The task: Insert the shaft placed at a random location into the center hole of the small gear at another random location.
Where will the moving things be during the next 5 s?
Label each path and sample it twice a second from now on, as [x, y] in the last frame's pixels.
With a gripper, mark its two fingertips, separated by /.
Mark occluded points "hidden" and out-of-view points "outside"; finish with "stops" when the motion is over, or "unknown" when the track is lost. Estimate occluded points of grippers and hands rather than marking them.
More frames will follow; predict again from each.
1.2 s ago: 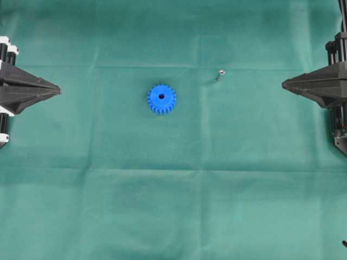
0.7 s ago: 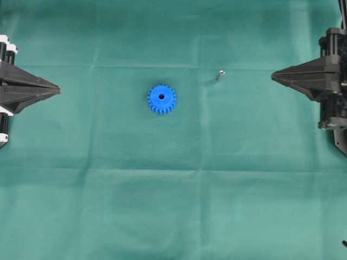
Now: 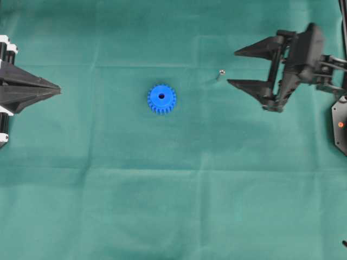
small metal shaft: [221, 75] [221, 75] [221, 75] [222, 72] [222, 68] [223, 67] [196, 77] [169, 86] [161, 89] stops
robot's right gripper: [227, 84]/[234, 52] [214, 86]/[223, 58] [216, 77]/[219, 68] [216, 74]/[218, 70] [222, 67]/[223, 62] [221, 66]/[222, 61] [191, 77]/[192, 73] [161, 85]/[162, 81] [155, 89]/[156, 84] stops

